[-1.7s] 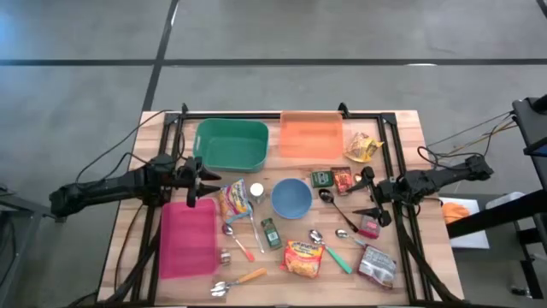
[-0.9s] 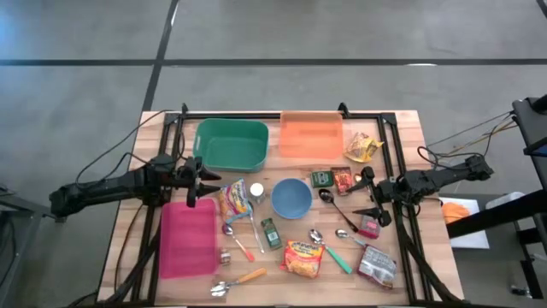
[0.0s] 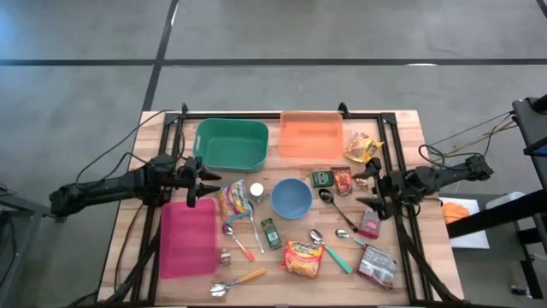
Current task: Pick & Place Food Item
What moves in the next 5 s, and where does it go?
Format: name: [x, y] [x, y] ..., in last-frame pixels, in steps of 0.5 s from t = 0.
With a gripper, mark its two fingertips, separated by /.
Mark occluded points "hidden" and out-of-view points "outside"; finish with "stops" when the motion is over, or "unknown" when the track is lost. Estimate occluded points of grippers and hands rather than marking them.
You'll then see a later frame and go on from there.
robot's left gripper: [221, 180]/[220, 190] [222, 171]/[221, 181] [227, 168]/[226, 178] [240, 163]/[241, 166] [234, 175]/[241, 175] [230, 183]/[241, 182] [234, 186]/[245, 185] [232, 182]/[243, 182] [231, 185]/[242, 185] [232, 188]/[242, 188] [236, 190]/[237, 190]
robot's right gripper: [354, 196]/[350, 176] [359, 168]/[361, 151] [352, 170]/[356, 153] stops

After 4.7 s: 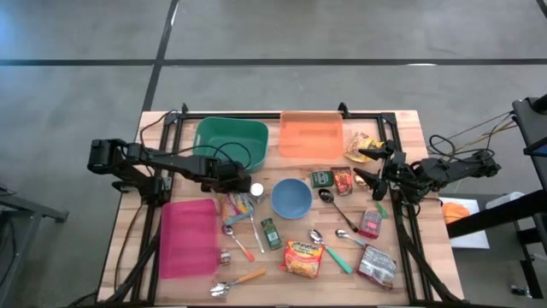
colorful snack bag: [236, 204] [237, 206] [232, 201] [230, 192] [224, 195] [219, 195] [216, 188] [220, 169] [233, 148] [241, 141] [246, 144]
robot's left gripper: [234, 190]/[239, 190] [236, 192]/[237, 192] [235, 188]/[235, 188] [234, 176]/[234, 176] [230, 178]/[230, 178] [211, 198]/[211, 198] [210, 192]/[210, 192] [211, 153]/[211, 153] [230, 126]/[230, 126] [247, 130]/[248, 130] [254, 133]/[254, 133]

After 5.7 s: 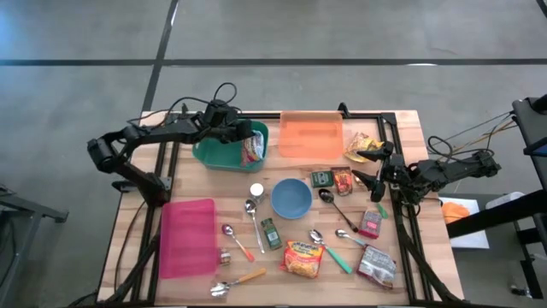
robot's left gripper: [255, 136]/[255, 136] [254, 134]/[254, 134] [255, 138]/[255, 138] [257, 143]/[257, 143] [258, 144]/[258, 144] [257, 144]/[261, 143] [257, 142]/[265, 138] [258, 136]/[268, 134] [245, 151]/[258, 153] [247, 176]/[260, 181] [250, 180]/[263, 186]

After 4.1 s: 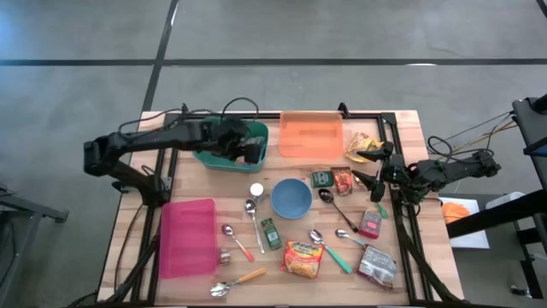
robot's left gripper: [245, 156]/[257, 158] [247, 177]/[260, 183] [252, 180]/[265, 187] [254, 180]/[265, 190] [251, 181]/[262, 192] [253, 183]/[263, 194] [251, 184]/[262, 195] [250, 185]/[261, 195] [253, 188]/[260, 195] [245, 188]/[253, 195] [238, 181]/[245, 188]

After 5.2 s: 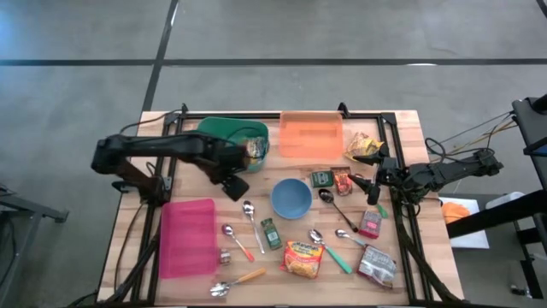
robot's left gripper: [225, 182]/[233, 189] [199, 200]/[204, 210] [197, 211]/[202, 220] [202, 209]/[205, 219] [208, 203]/[211, 216] [209, 203]/[212, 216] [203, 204]/[207, 217] [206, 203]/[210, 217] [200, 203]/[205, 216] [209, 201]/[214, 215] [242, 195]/[250, 206]

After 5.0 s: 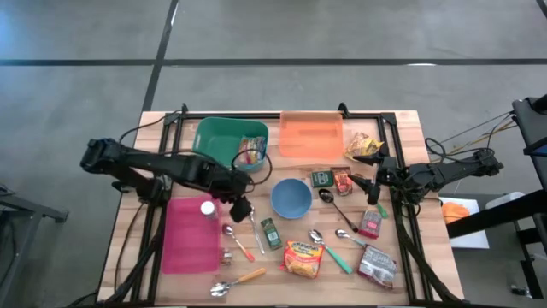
robot's left gripper: [242, 195]/[250, 206] [266, 183]/[274, 191] [272, 166]/[279, 173] [269, 151]/[277, 158] [267, 143]/[275, 150] [268, 146]/[276, 154] [268, 150]/[275, 157] stops
robot's right gripper: [347, 175]/[352, 158] [351, 168]/[354, 154] [361, 147]/[363, 142] [362, 147]/[368, 144] [370, 169]/[386, 167] [365, 189]/[379, 182] [360, 192]/[373, 183] [362, 194]/[374, 184] [366, 194]/[373, 188] [365, 191]/[366, 191] [364, 187]/[365, 187]

